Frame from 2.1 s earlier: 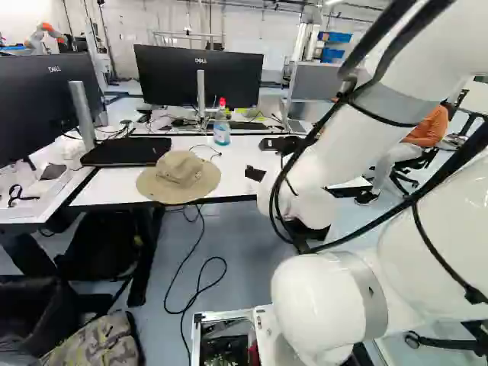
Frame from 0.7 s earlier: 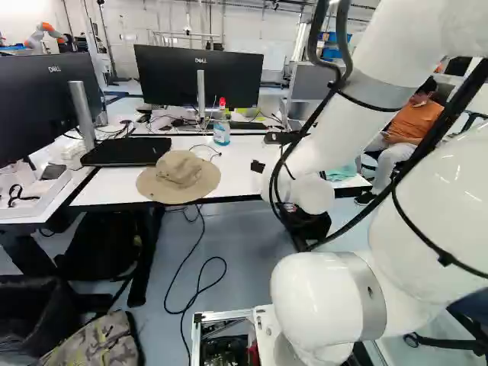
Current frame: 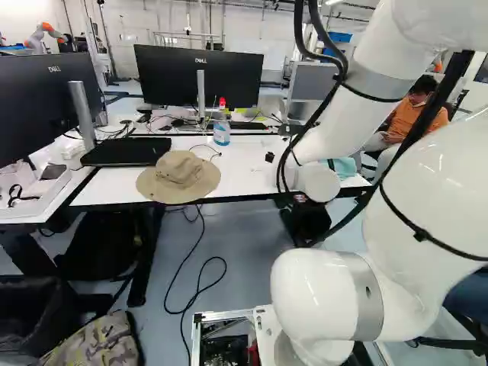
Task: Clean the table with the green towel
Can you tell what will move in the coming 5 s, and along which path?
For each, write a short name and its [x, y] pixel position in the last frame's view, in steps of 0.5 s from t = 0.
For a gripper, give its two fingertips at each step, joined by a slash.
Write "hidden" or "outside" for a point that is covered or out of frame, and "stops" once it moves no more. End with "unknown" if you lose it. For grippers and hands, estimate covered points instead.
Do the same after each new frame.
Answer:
green towel: [336, 168] [336, 168] [336, 168] [336, 168] [336, 168] [336, 168] [336, 168] [336, 167] [335, 167] [333, 162] [331, 154]
robot's right gripper: [271, 155]/[303, 158] [283, 145]/[314, 149] [292, 141]/[324, 146] [302, 144]/[333, 150] [311, 148]/[342, 154] [316, 152]/[347, 160] [315, 156]/[344, 164] [314, 161]/[343, 169] [322, 164]/[333, 167] [325, 160]/[329, 162] [319, 146]/[324, 146]

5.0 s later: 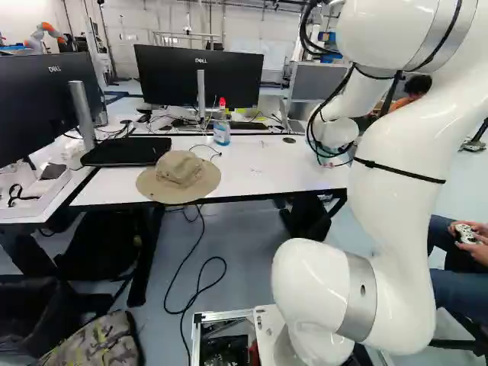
green towel: [331, 154] [325, 143] [315, 135] [306, 133] [297, 131] [288, 130] [279, 132] [274, 136] [272, 139] stops
robot's right gripper: [319, 146]/[324, 146] [312, 133]/[316, 134] [304, 128]/[308, 129] [295, 125]/[299, 125] [287, 122]/[290, 122] [279, 121]/[282, 121] [272, 126]/[276, 126] [271, 133]/[274, 133] [271, 136]/[274, 137] [271, 140]/[274, 140] [271, 140]/[274, 141]

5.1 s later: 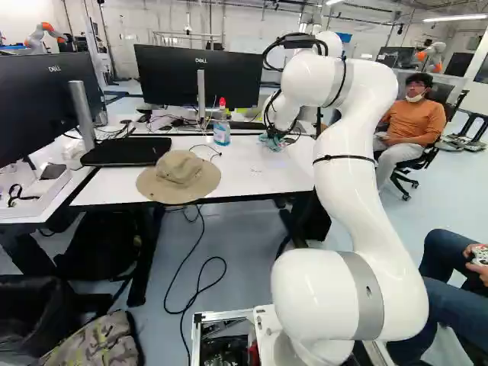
green towel: [272, 141] [271, 141] [264, 139] [257, 140] [258, 143] [263, 145] [268, 143] [264, 141] [258, 140] [253, 140] [254, 143]
robot's right gripper: [271, 140]/[274, 141] [270, 140]/[274, 140] [263, 137]/[266, 138] [256, 138]/[259, 138] [256, 141]/[260, 142] [262, 144]/[266, 144] [268, 143]/[272, 143] [264, 139]/[268, 140] [256, 138]/[260, 138] [250, 139]/[254, 139] [251, 143]/[255, 143]

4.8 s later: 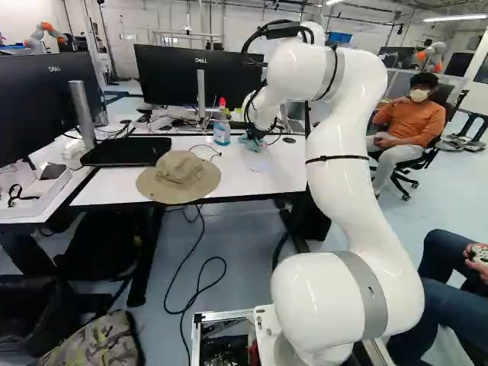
green towel: [252, 142] [257, 145] [264, 145] [266, 143] [265, 142] [263, 144] [262, 145] [263, 141] [265, 136] stops
robot's right gripper: [250, 141]/[254, 141] [256, 144]/[260, 144] [264, 144]/[268, 144] [265, 142]/[269, 142] [265, 139]/[269, 140] [263, 142]/[267, 142] [262, 144]/[266, 144] [263, 140]/[267, 141] [264, 134]/[268, 134] [264, 131]/[268, 131] [262, 134]/[265, 134]

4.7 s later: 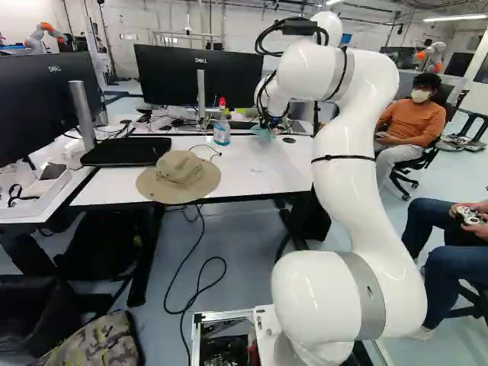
green towel: [263, 133] [262, 136] [262, 138] [262, 140] [262, 141] [262, 141] [262, 141] [257, 138] [253, 139] [255, 142] [262, 143]
robot's right gripper: [263, 131]/[267, 132] [261, 135]/[265, 135] [261, 137]/[264, 137] [261, 139]/[264, 139] [261, 141]/[264, 141] [261, 141]/[264, 141] [261, 140]/[265, 140] [256, 137]/[260, 137] [251, 139]/[254, 139] [253, 142]/[256, 142] [261, 143]/[264, 143]

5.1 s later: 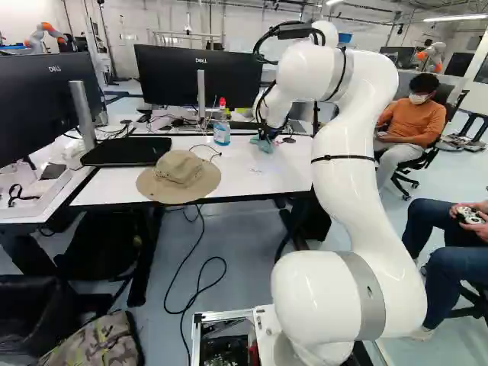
robot's right gripper: [262, 143]/[266, 143] [267, 141]/[271, 141] [262, 138]/[266, 138] [255, 138]/[258, 138] [254, 141]/[258, 141] [252, 143]/[256, 143] [252, 139]/[256, 140] [254, 137]/[257, 137] [255, 139]/[260, 139] [261, 139]/[265, 139] [265, 143]/[270, 143]

